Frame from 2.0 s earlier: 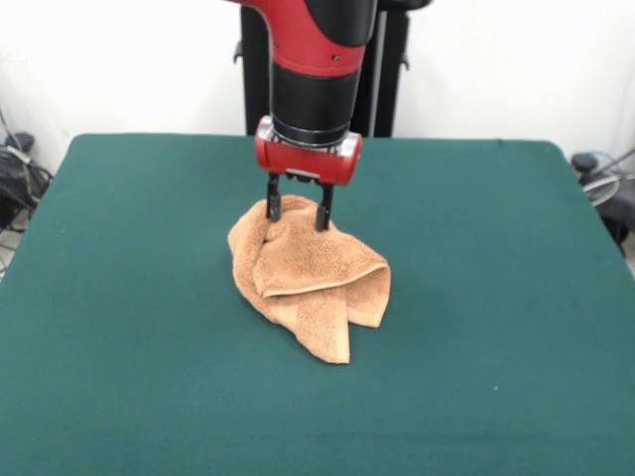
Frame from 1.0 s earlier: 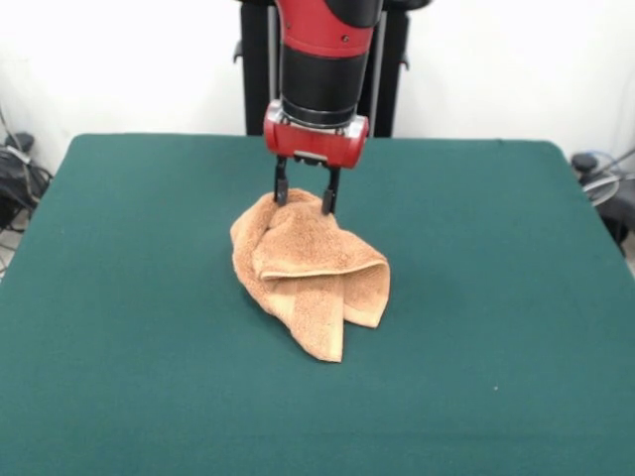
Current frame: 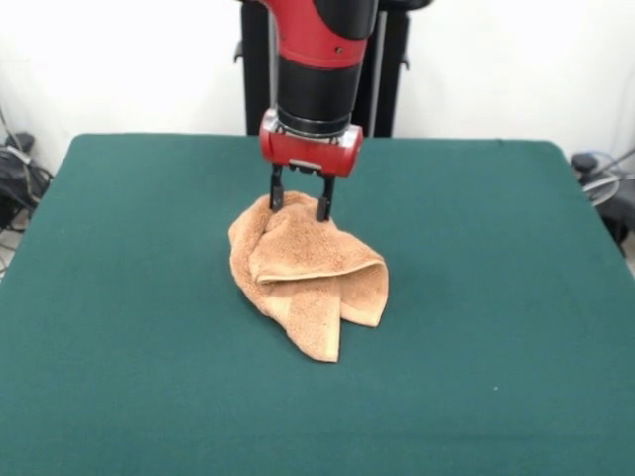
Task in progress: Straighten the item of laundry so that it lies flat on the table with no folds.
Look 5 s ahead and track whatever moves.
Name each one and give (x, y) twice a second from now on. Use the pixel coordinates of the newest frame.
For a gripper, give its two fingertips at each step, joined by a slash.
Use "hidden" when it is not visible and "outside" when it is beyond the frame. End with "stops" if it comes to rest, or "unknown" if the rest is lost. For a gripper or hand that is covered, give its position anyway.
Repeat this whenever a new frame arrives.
orange towel: (306, 271) (301, 279) (297, 283) (297, 286) (298, 287) (298, 286) (298, 285) (299, 284) (300, 283) (301, 281) (303, 279)
gripper: (320, 219)/(286, 213) (309, 238)/(274, 232) (304, 261)/(270, 254) (291, 265)/(287, 264) (293, 266)/(292, 265) (293, 265)/(292, 265) (293, 261)/(292, 261) (295, 258)/(294, 258) (295, 253)/(294, 253) (296, 247)/(294, 247) (299, 243)/(298, 243)

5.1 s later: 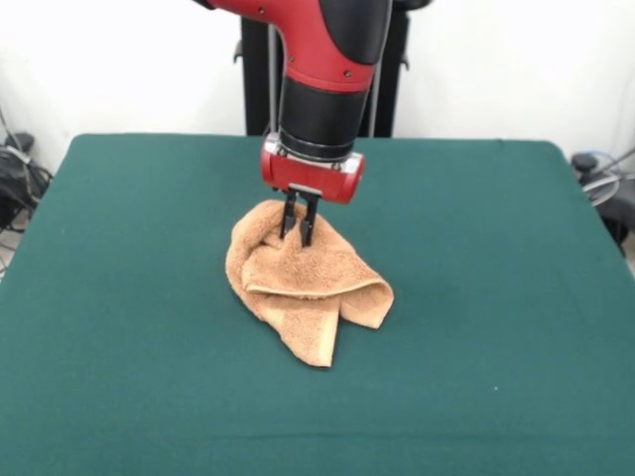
orange towel: (304, 279) (313, 276) (322, 278) (308, 280) (298, 282) (289, 284) (297, 277) (302, 270) (303, 266) stops
gripper: (299, 243)/(298, 243) (312, 239)/(311, 238) (322, 237)/(321, 237) (304, 235)/(303, 235) (292, 235)/(291, 235) (287, 232)/(286, 232) (311, 227)/(310, 227) (319, 217)/(317, 217) (320, 211)/(319, 211) (316, 211)/(315, 210) (323, 210)/(322, 210)

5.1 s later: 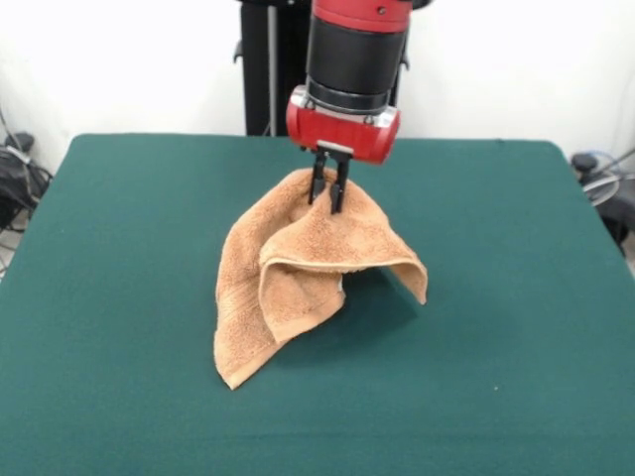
orange towel: (309, 264) (316, 256) (313, 244) (306, 233) (305, 231) (307, 232) (309, 258) stops
gripper: (328, 210)/(327, 209) (354, 205)/(353, 204) (345, 187)/(344, 187) (332, 175)/(330, 174) (331, 172)/(330, 172) (333, 172)/(331, 172) (352, 177)/(312, 168) (353, 177)/(313, 168) (354, 184)/(315, 175) (348, 215)/(308, 206) (339, 243)/(299, 233)

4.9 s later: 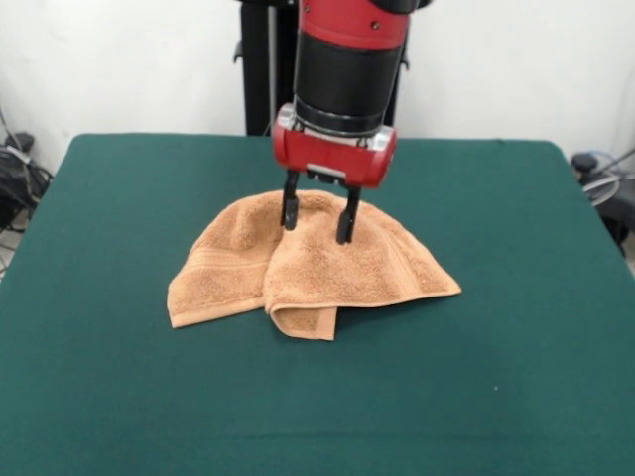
gripper: (341, 241)/(300, 231) (322, 259)/(281, 249) (295, 263)/(255, 251) (304, 266)/(264, 255) (309, 268)/(270, 257) (303, 273)/(264, 262) (304, 277)/(265, 266) (306, 282)/(269, 271) (290, 280)/(290, 280) (291, 281)/(291, 281) (288, 284)/(282, 282)

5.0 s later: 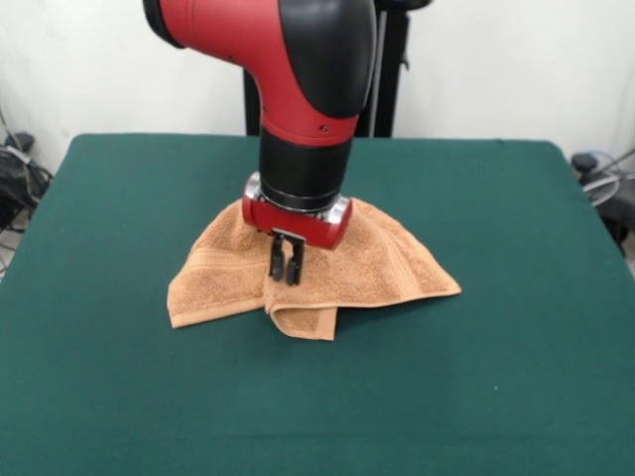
gripper: (288, 282)/(286, 282) (294, 289)/(258, 278) (280, 290)/(245, 279) (283, 292)/(248, 281) (295, 300)/(261, 290) (296, 306)/(262, 296) (280, 303)/(280, 303) (280, 303)/(280, 303) (279, 304)/(279, 304) (292, 310)/(258, 300) (292, 311)/(258, 300)

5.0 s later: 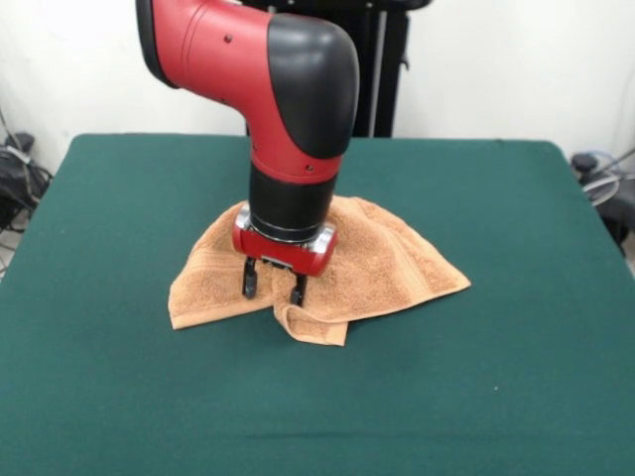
orange towel: (313, 268) (313, 268) (313, 273) (314, 280) (315, 287) (315, 295) stops
gripper: (292, 311)/(258, 300) (293, 311)/(259, 300) (294, 317)/(260, 307) (297, 335)/(261, 324) (300, 348)/(264, 338) (301, 357)/(264, 347) (293, 356)/(282, 353) (289, 355)/(289, 355) (290, 350)/(290, 350) (290, 321)/(290, 321) (278, 299)/(276, 299)

